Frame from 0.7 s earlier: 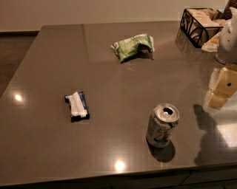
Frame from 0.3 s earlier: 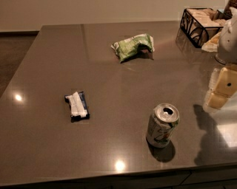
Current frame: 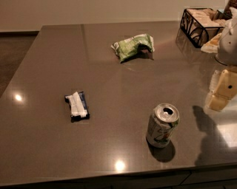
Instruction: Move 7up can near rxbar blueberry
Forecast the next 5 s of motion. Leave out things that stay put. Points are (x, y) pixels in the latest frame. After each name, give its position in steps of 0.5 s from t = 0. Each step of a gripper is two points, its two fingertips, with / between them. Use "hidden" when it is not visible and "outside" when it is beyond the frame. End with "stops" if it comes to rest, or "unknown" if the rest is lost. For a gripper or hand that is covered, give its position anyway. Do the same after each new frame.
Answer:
7up can: (163, 126) (163, 126) (163, 126) (163, 126) (163, 126) (163, 126) (162, 125) (157, 120) (144, 111) (124, 101) (109, 96)
robot gripper: (208, 112)/(201, 49) (202, 128)/(189, 61) (190, 145)/(174, 71) (178, 156)/(161, 80) (171, 152)/(157, 84) (165, 148)/(153, 87) (160, 140)/(152, 97) (151, 129)/(148, 101) (135, 118)/(134, 92) (113, 107)/(114, 86) (97, 100)/(98, 82)

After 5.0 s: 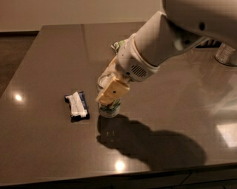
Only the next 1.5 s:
7up can: (109, 96) (106, 97) (103, 98) (101, 99)
robot gripper: (97, 100)/(98, 82) (94, 101)/(96, 83) (91, 102)/(93, 84) (89, 102)/(91, 85)

